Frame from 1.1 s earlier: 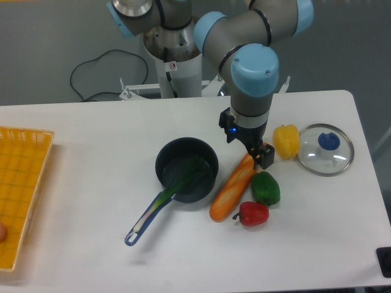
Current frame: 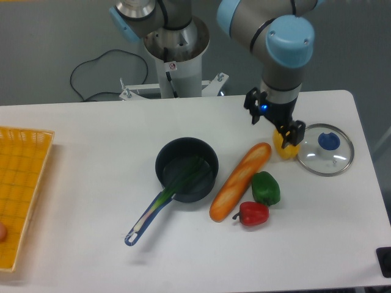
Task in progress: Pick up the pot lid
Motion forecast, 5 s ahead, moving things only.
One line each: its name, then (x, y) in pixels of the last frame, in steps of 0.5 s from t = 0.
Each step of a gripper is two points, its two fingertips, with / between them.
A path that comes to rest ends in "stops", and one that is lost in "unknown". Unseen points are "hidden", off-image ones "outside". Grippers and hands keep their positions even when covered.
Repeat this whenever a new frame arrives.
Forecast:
gripper: (283, 147)/(255, 125) (300, 123)/(270, 105) (314, 109)/(283, 93) (331, 102)/(298, 90) (345, 120)/(312, 109) (351, 131)/(318, 120) (354, 140)/(323, 128) (353, 145)/(321, 134) (348, 148)/(317, 137) (346, 148)/(315, 137) (343, 149)/(315, 138)

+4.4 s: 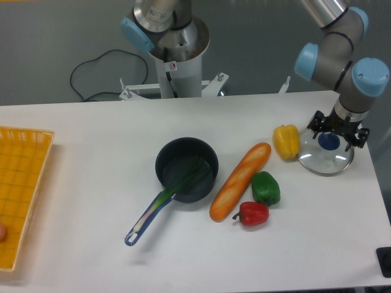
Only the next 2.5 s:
glass pot lid with blue knob: (326, 150) (326, 150) (326, 150) (328, 148) (332, 145) (335, 143)
gripper: (346, 148)/(316, 137) (343, 149)/(315, 138) (339, 149)/(317, 140) (336, 148)/(320, 142) (343, 142)/(327, 137) (345, 140)/(329, 134)

